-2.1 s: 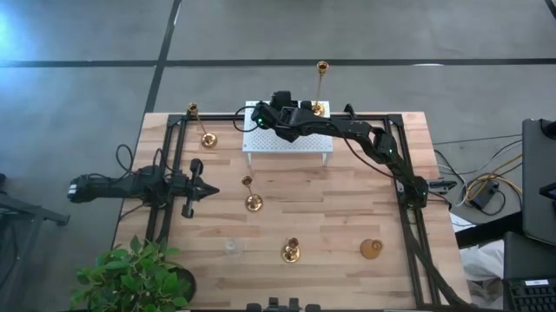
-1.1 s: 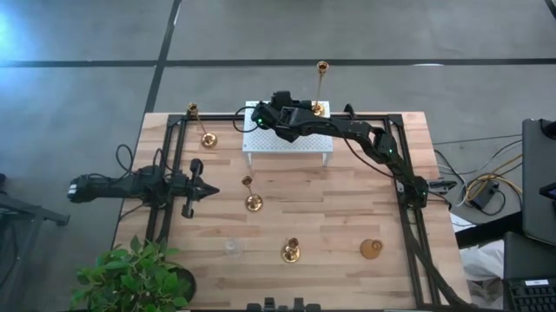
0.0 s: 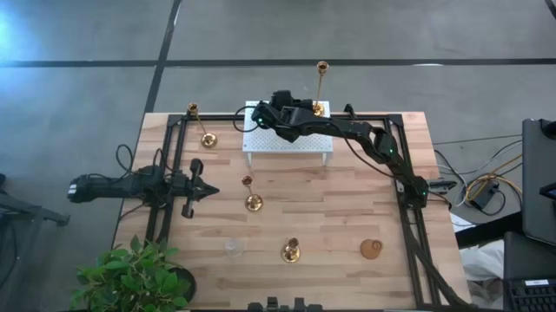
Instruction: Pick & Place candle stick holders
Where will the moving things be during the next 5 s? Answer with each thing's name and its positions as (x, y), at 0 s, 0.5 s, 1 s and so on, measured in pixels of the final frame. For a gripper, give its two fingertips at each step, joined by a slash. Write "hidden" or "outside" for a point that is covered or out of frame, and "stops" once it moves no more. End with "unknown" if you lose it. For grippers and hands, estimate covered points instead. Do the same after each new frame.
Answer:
robot's right gripper: (282, 98)/(291, 97) (284, 97)/(293, 96) (284, 96)/(294, 95) (282, 96)/(296, 95) (279, 94)/(296, 92) (280, 95)/(296, 91) (306, 126)/(319, 118) (349, 148)/(352, 144) (339, 179)/(339, 179) (330, 193)/(330, 193) (343, 180)/(343, 180)

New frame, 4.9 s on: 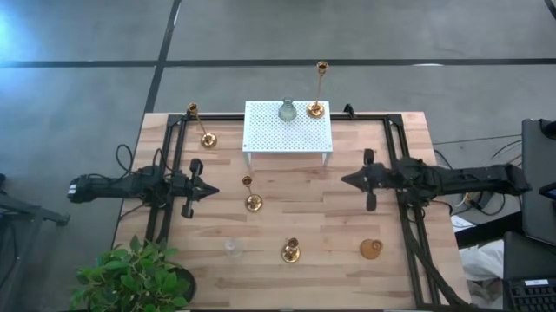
robot's left gripper: (219, 191)/(219, 191) (219, 191)/(219, 191) (219, 191)/(219, 191) (219, 191)/(219, 191) (219, 191)/(219, 191) (204, 163)/(204, 163) (199, 151)/(201, 153) (191, 139)/(198, 142) (189, 139)/(196, 141) (195, 133)/(202, 136) (195, 127)/(202, 130)

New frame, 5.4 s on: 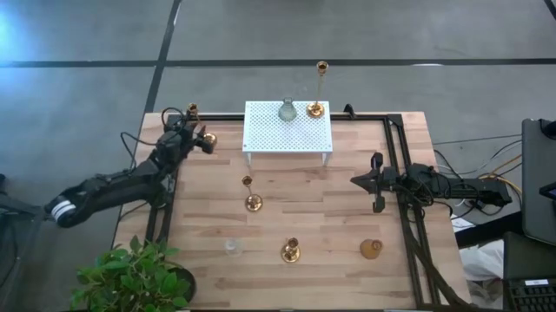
tall brass candlestick holder: (202, 127) (202, 127) (204, 122) (208, 113) (214, 104) (210, 101) (203, 102) (197, 108) (185, 111) (172, 115) (196, 120)
robot's left gripper: (199, 122)/(205, 125) (202, 121)/(205, 122) (205, 118)/(205, 119) (210, 103)/(210, 103) (214, 100)/(214, 101) (207, 94)/(207, 94) (202, 99)/(202, 99) (194, 104)/(194, 104) (184, 105)/(184, 105) (176, 112)/(176, 113) (204, 112)/(204, 113)

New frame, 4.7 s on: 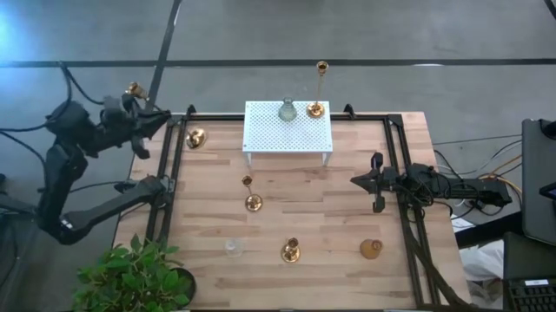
tall brass candlestick holder: (168, 116) (214, 118) (249, 100) (256, 88) (260, 88) (258, 84) (258, 84) (258, 87) stops
robot's left gripper: (182, 108)/(182, 108) (223, 113)/(223, 113) (251, 93)/(251, 93) (256, 83)/(256, 84) (258, 83)/(259, 83) (258, 80)/(259, 80) (257, 83)/(258, 83) (258, 83)/(258, 84) (259, 85)/(259, 85) (258, 86)/(261, 88) (254, 84)/(261, 89)

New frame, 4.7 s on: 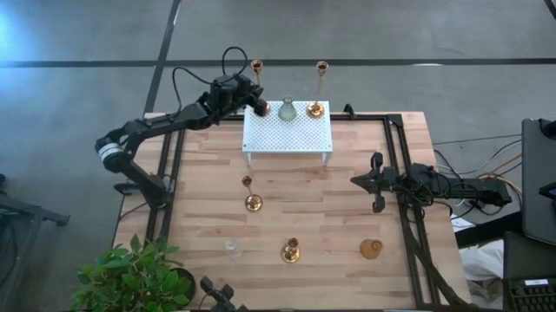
robot's left gripper: (257, 85)/(261, 88) (251, 84)/(260, 90) (234, 82)/(244, 88) (225, 80)/(233, 88) (223, 69)/(227, 81) (203, 74)/(205, 89) (200, 104)/(201, 117) (202, 131)/(201, 145) (213, 166)/(210, 177) (227, 183)/(224, 191) (238, 186)/(237, 193)

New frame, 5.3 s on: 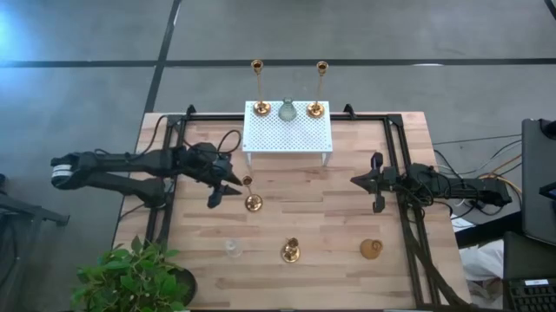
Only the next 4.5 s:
medium brass candlestick holder: (251, 194) (251, 194) (251, 194) (251, 194) (251, 194) (251, 192) (252, 187) (249, 181) (236, 175) (221, 161)
robot's left gripper: (243, 184)/(242, 191) (248, 184)/(246, 192) (250, 181)/(248, 189) (254, 187)/(252, 194) (255, 186)/(253, 193) (255, 186)/(254, 189) (255, 180)/(255, 180) (250, 170)/(250, 171) (238, 167)/(238, 167) (219, 150)/(219, 150)

